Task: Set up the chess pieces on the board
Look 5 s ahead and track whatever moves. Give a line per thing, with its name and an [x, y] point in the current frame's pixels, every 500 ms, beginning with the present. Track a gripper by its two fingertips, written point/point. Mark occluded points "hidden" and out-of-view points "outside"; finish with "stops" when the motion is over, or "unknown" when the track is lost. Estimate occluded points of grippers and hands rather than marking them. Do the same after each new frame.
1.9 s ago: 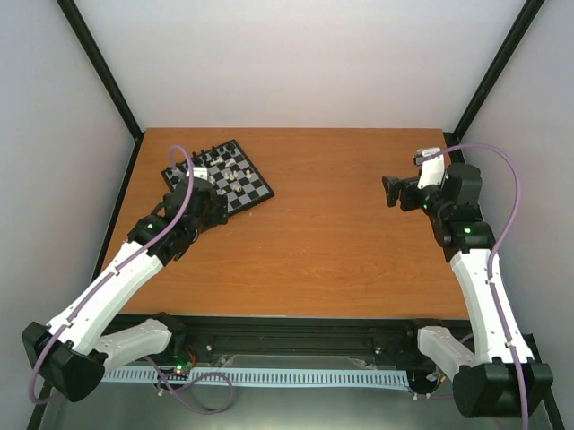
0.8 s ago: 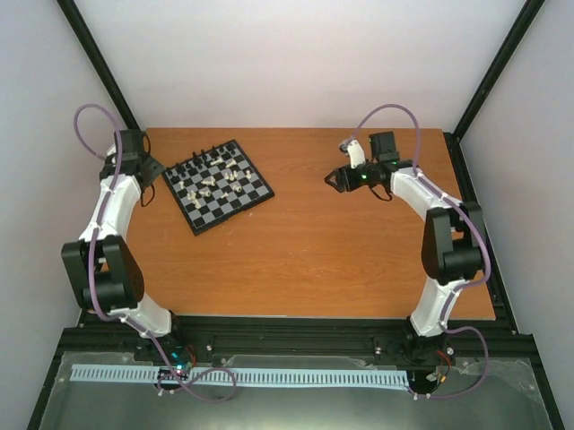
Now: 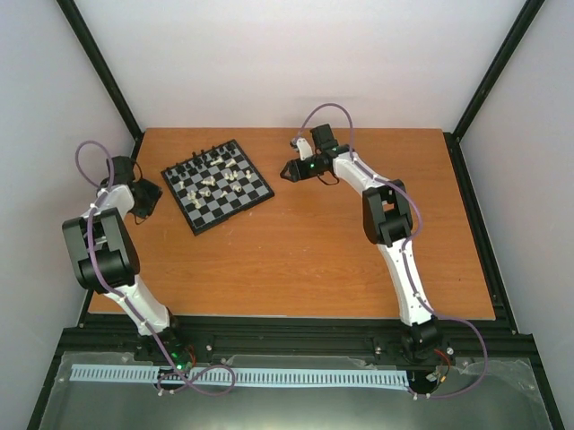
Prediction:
black and grey chessboard: [217, 186] [217, 186] [217, 186] [218, 186] [223, 189] [238, 198] [254, 209] [268, 220] stops
white rook: [248, 174] [248, 174] [248, 174] [249, 174] [254, 178] [269, 192] [284, 208] [300, 221] stops
white knight: [196, 203] [196, 203] [196, 203] [197, 203] [200, 206] [212, 214] [224, 224] [238, 236] stops
white pawn: [235, 174] [235, 174] [235, 174] [235, 174] [241, 177] [257, 190] [272, 204] [288, 216] stops
white pawn: [231, 177] [231, 177] [231, 177] [232, 177] [238, 180] [252, 193] [268, 206] [284, 218] stops
white pawn: [224, 194] [224, 194] [224, 194] [224, 194] [226, 195] [234, 205] [244, 216] [263, 230] [264, 241] [256, 241] [250, 239]
tall white chess piece: [217, 161] [217, 161] [217, 161] [218, 161] [225, 164] [242, 173] [259, 186] [273, 202] [269, 211] stops
robot's left gripper: [153, 205]/[158, 195] [163, 207]/[169, 195] [175, 209]/[181, 199] [179, 212]/[185, 203] [184, 212]/[187, 207] [195, 218]/[198, 215] [209, 229]/[212, 226] [221, 249]/[225, 246] [211, 250]/[225, 242] [208, 223]/[220, 217] [212, 240]/[222, 235]
robot's right gripper: [280, 177]/[291, 174] [266, 182]/[275, 181] [265, 185]/[272, 183] [266, 187]/[272, 185] [269, 195]/[273, 193] [283, 214]/[287, 212] [300, 236]/[303, 234] [308, 252]/[311, 249] [317, 239]/[322, 234] [319, 218]/[330, 209] [314, 234]/[322, 231]

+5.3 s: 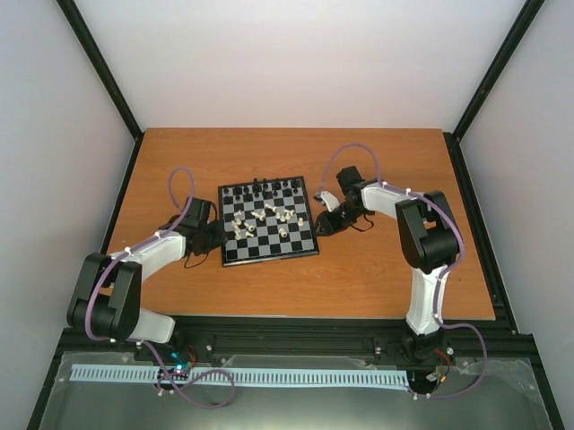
black and grey chessboard: [268, 220] [269, 220] [275, 226] [280, 233] stops
white rook: [300, 221] [301, 221] [308, 229] [313, 237] [315, 240] [315, 240] [315, 240] [315, 240] [315, 240] hidden hidden
white knight: [238, 236] [238, 235] [244, 239] [248, 247] stops
white pawn: [291, 212] [292, 212] [299, 219] [305, 226] stops
white pawn: [287, 217] [288, 216] [295, 223] [301, 231] stops
white pawn: [249, 235] [252, 232] [261, 235] [272, 246] [276, 258] [268, 261] [263, 256] [265, 248] [274, 247] [278, 254] [276, 260]
tall white chess piece: [270, 208] [276, 199] [285, 201] [291, 213] [291, 223] [290, 225] [291, 222] [291, 217] [291, 213] stops
robot's left gripper: [215, 240]/[224, 235] [221, 238]/[226, 236] [227, 238]/[230, 237] [235, 253]/[238, 252] [225, 249]/[236, 246] [214, 207]/[246, 205] [195, 206]/[229, 207] [182, 203]/[219, 204] [213, 212]/[230, 216] stops
robot's right gripper: [313, 234]/[320, 232] [312, 235]/[316, 233] [318, 241]/[321, 240] [327, 257]/[330, 256] [331, 248]/[337, 245] [328, 220]/[348, 200] [327, 228]/[346, 206] [319, 231]/[328, 214] [312, 243]/[317, 233] [311, 240]/[315, 231] [313, 241]/[315, 237]

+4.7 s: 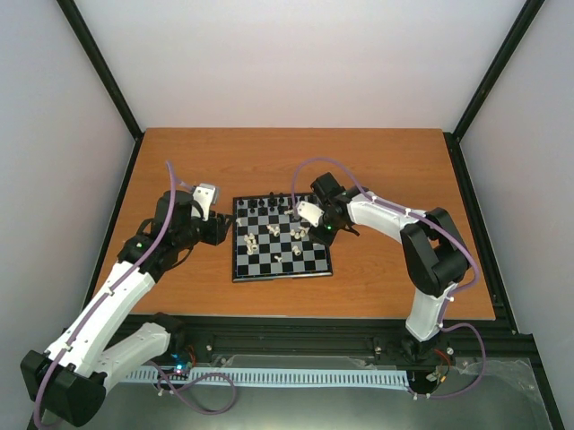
white pawn: [278, 259] [274, 262] [275, 260] [278, 256] [277, 251] [271, 248] [266, 246] stops
robot's left gripper: [216, 214]/[233, 219] [217, 215]/[234, 220] [218, 216]/[235, 221] [218, 217]/[235, 221] [218, 218]/[236, 222] [219, 218]/[236, 222] [224, 223]/[237, 225] [240, 240]/[254, 242] [242, 243]/[252, 244] [246, 246]/[251, 247] [248, 246]/[251, 246]
robot's right gripper: [312, 241]/[315, 235] [314, 240]/[315, 238] [321, 246]/[322, 243] [320, 262]/[321, 260] [320, 263]/[321, 260] [319, 265]/[323, 255] [342, 219]/[350, 208] [344, 229]/[353, 218] stops

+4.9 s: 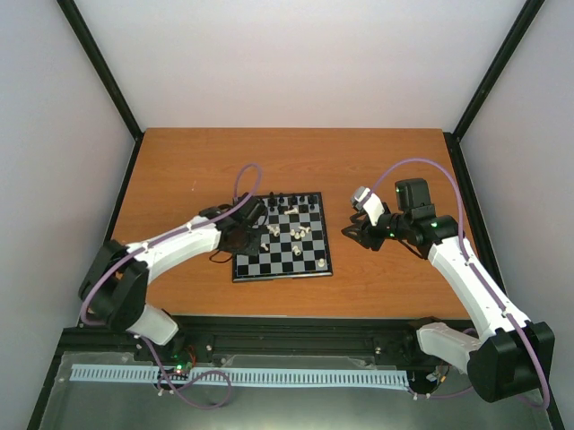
robot's left gripper: [247, 246]/[249, 247] [288, 264]/[290, 266] [304, 259]/[306, 261] [311, 260]/[313, 261] [311, 261]/[318, 266] [309, 260]/[314, 264] [307, 259]/[314, 264] [306, 259]/[314, 264] [291, 227]/[320, 248] [225, 198]/[264, 212] [204, 216]/[230, 220]
robot's right gripper: [344, 231]/[351, 220] [345, 230]/[354, 220] [355, 224]/[365, 215] [355, 224]/[366, 215] [355, 224]/[365, 215] [355, 224]/[365, 215] [355, 225]/[365, 216] [355, 225]/[365, 216] [353, 225]/[364, 216] [348, 224]/[356, 214] [320, 222]/[322, 213]

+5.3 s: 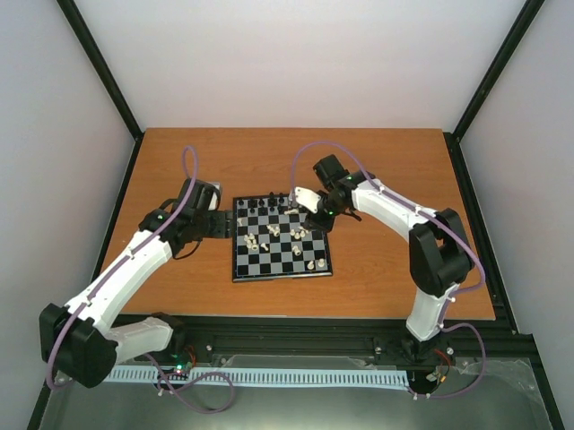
white pawn: [307, 229] hidden hidden hidden hidden hidden hidden [317, 254] stops
robot's right gripper: [306, 228]/[308, 220] [298, 234]/[300, 227] [295, 238]/[297, 231] [294, 237]/[295, 236] [312, 243]/[312, 241] [317, 247]/[318, 245] [317, 251]/[318, 249] [317, 254]/[319, 248] [308, 232]/[310, 226] [302, 233]/[305, 228] [301, 235]/[303, 232]

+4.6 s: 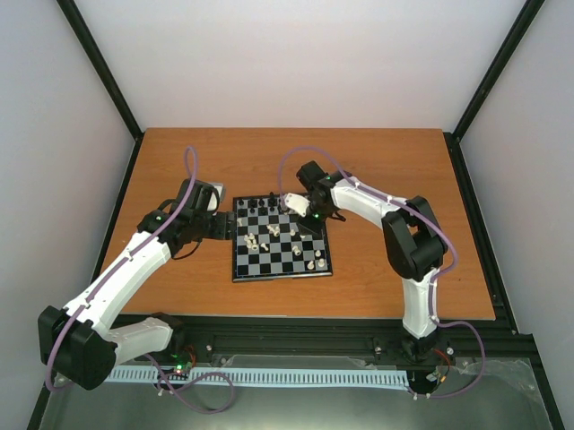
white pawn: [302, 234] hidden hidden hidden hidden hidden hidden [309, 255] stops
robot's right gripper: [302, 234]/[305, 228] [301, 235]/[302, 233] [307, 234]/[308, 233] [309, 249]/[310, 248] [307, 254]/[308, 252] [305, 253]/[308, 245] [293, 252]/[297, 242] [295, 253]/[300, 243] [298, 250]/[302, 243] stops

